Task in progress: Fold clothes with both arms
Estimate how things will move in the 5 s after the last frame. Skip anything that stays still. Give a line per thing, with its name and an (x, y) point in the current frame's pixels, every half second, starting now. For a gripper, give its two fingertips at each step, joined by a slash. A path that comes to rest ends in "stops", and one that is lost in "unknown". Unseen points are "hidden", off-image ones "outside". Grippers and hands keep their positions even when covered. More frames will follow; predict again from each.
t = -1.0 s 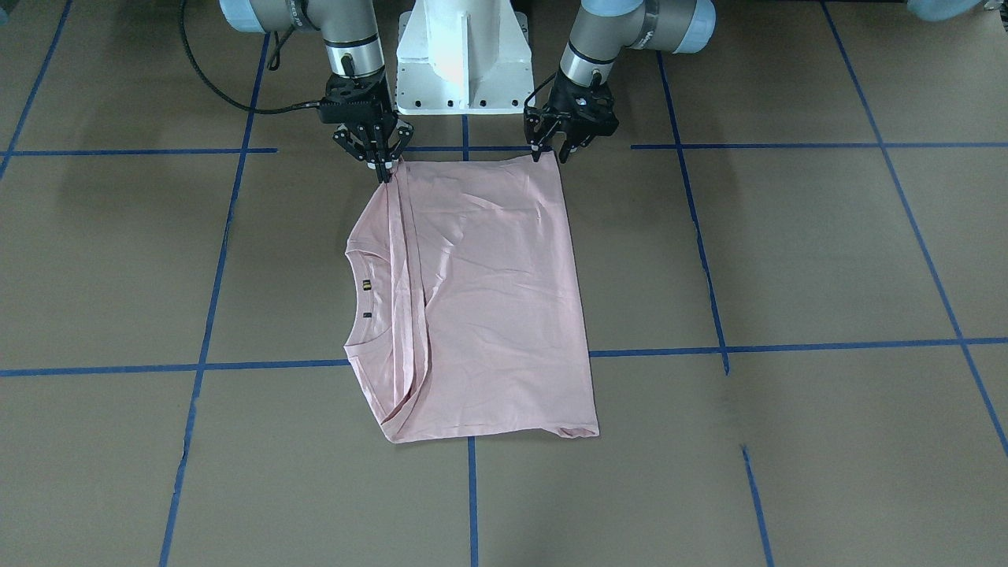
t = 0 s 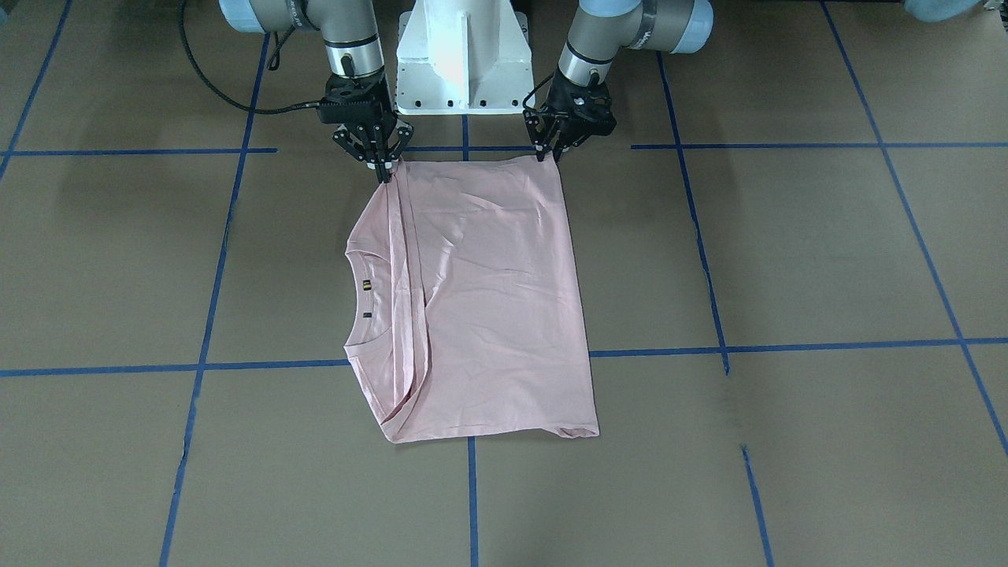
pink T-shirt: (473, 302) (471, 269) (469, 237) (468, 204) (473, 230) (479, 258) (479, 270) stops
robot's left gripper: (553, 161)/(538, 160) (545, 160)/(545, 160) (542, 127)/(542, 127) (537, 44)/(537, 44) (550, 97)/(549, 97) (571, 194)/(570, 194) (642, 316)/(620, 314) (689, 327)/(625, 314) (700, 295)/(634, 279) (861, 276)/(784, 250) outside
robot's right gripper: (388, 181)/(386, 181) (388, 181)/(386, 181) (382, 164)/(380, 164) (369, 111)/(367, 112) (393, 147)/(392, 147) (390, 227)/(388, 226) (408, 367)/(388, 364) (384, 419)/(318, 414) (332, 389)/(258, 388) (138, 351)/(46, 364) outside

